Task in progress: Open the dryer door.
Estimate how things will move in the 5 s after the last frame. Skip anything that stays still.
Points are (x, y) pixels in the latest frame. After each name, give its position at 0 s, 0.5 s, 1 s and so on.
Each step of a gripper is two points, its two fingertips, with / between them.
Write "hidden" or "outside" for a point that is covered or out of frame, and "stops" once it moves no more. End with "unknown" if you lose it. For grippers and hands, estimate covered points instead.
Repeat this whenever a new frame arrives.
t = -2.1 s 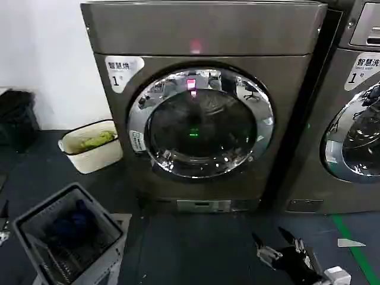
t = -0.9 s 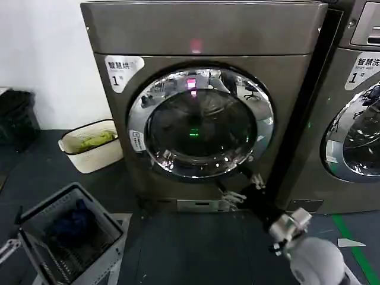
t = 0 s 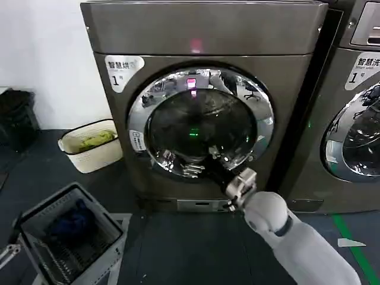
round chrome and glass dryer door: (201, 123) (201, 123) (201, 123) (201, 123) (201, 123) (201, 123) (200, 126) (199, 129) (199, 133) (201, 142) (204, 150)
left gripper: (0, 208)/(21, 213) (0, 209)/(22, 214) (0, 211)/(21, 217) (0, 213)/(20, 220) (0, 216)/(20, 223) (0, 219)/(20, 227) (0, 216)/(22, 224) (0, 214)/(24, 222) (2, 206)/(30, 213) (11, 173)/(49, 181) (41, 143)/(78, 156)
right gripper: (176, 159)/(199, 144) (159, 153)/(183, 138) (144, 151)/(168, 135) (137, 150)/(160, 134) (132, 148)/(153, 132) (126, 147)/(145, 131) (126, 156)/(145, 138) (126, 165)/(144, 145) (128, 176)/(145, 154) (134, 196)/(150, 167) (146, 212)/(160, 179)

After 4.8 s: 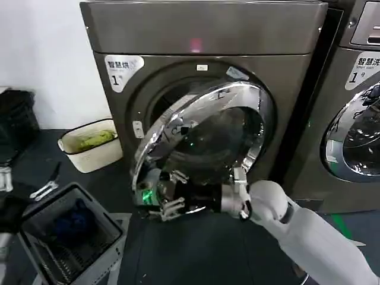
round chrome and glass dryer door: (202, 147) (206, 155) (209, 158) (219, 170) (259, 189) (309, 182) (341, 172) (345, 168) stops
left gripper: (17, 153)/(60, 162) (77, 129)/(104, 147) (134, 138)/(152, 164) (184, 153)/(193, 180) (226, 155)/(240, 183) (269, 155)/(284, 182) (286, 155)/(301, 184) (265, 156)/(282, 188) (196, 157)/(215, 184) (120, 164)/(142, 178) (88, 195)/(108, 208)
right gripper: (138, 208)/(153, 175) (159, 218)/(171, 185) (229, 192)/(251, 171) outside outside outside outside outside outside outside outside

